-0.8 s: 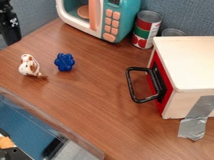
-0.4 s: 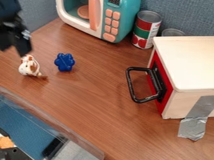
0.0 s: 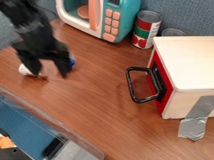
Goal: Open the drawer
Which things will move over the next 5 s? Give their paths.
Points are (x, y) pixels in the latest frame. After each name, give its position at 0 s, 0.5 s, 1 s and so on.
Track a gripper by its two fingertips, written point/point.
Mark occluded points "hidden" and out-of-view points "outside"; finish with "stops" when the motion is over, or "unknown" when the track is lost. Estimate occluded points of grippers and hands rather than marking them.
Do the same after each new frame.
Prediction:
red-fronted wooden drawer: (186, 83) (186, 83) (186, 83) (186, 83) (180, 83) (163, 83) (146, 84) (138, 85) (133, 85) stops
red and white toy: hidden hidden hidden hidden hidden (162, 76) (145, 76) (136, 76) (132, 77) stops
blue cloth: hidden hidden hidden hidden hidden (169, 77) (151, 77) (142, 78) (138, 79) (136, 79) (136, 79)
black robot gripper: (35, 75)/(65, 77) (77, 85)/(103, 85) (94, 88)/(116, 88) (111, 92)/(128, 91) (116, 93)/(128, 92) (102, 91)/(108, 90) (83, 93)/(91, 91) (74, 92)/(83, 90) (70, 87)/(84, 85) (80, 64)/(105, 61) (104, 31)/(135, 30)

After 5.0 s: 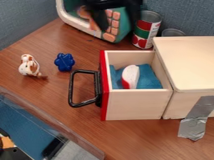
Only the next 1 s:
black robot gripper: (104, 31)/(135, 30) (126, 30)/(153, 32) (126, 31)/(153, 32)

